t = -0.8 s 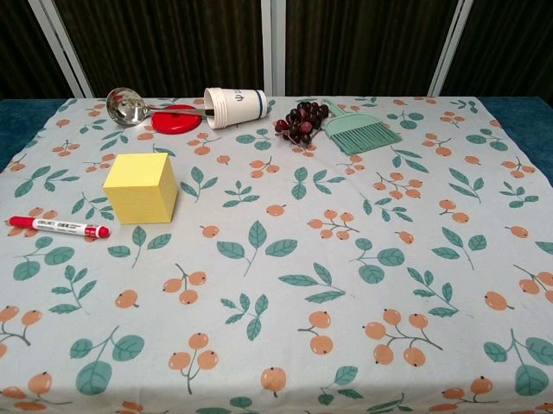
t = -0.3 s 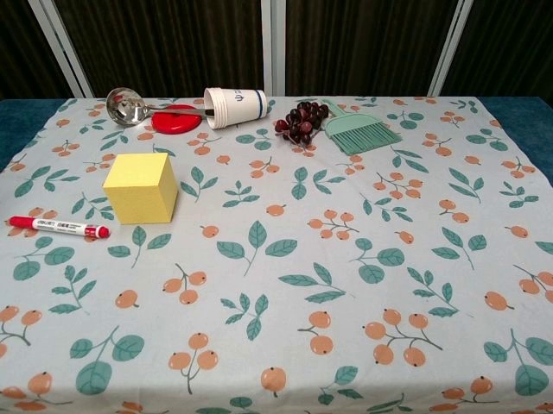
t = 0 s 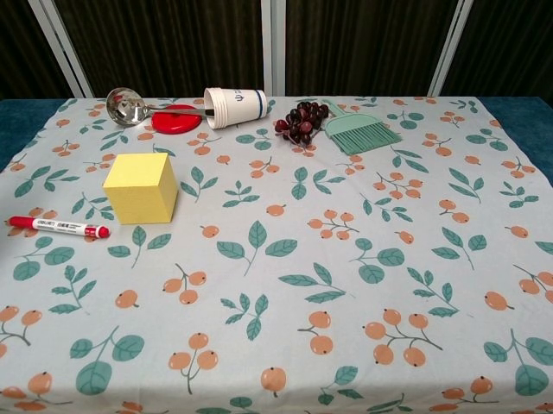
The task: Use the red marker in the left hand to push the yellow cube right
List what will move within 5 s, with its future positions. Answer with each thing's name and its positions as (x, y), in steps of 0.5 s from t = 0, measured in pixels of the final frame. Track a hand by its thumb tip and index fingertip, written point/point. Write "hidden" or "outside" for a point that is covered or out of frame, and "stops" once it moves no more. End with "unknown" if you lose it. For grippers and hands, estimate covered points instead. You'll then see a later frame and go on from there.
red and white marker: (59, 227) (59, 227) (59, 227) (59, 227) (59, 227) (59, 226) (59, 225) (59, 225) (54, 217) (17, 192) (64, 189)
yellow cube: (141, 187) (141, 187) (141, 187) (141, 187) (141, 187) (141, 187) (141, 187) (141, 187) (141, 187) (141, 187) (158, 187)
five-fingered robot hand: outside (32, 237)/(57, 195) (46, 235)/(64, 205) (61, 237)/(72, 215) (67, 237)/(75, 219) (68, 235)/(74, 219) (69, 234)/(74, 220) (68, 234)/(72, 220) (60, 225)/(62, 210) (22, 201)/(24, 185) (70, 198)/(73, 183)

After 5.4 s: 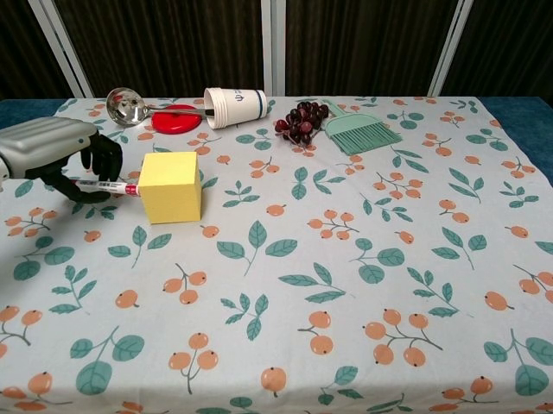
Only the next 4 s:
red and white marker: (101, 186) (145, 180) (179, 172) (164, 177) (183, 176) (225, 174) (237, 167) (196, 180) (171, 191)
yellow cube: (171, 186) (213, 182) (250, 176) (243, 177) (259, 177) (297, 177) (321, 179) stops
five-fingered robot hand: (109, 195)/(112, 180) (151, 189)/(156, 175) (187, 179)/(191, 166) (172, 185)/(176, 171) (192, 184)/(195, 171) (233, 181)/(236, 169) (244, 174)/(247, 161) (199, 181)/(208, 167) (138, 161)/(150, 139)

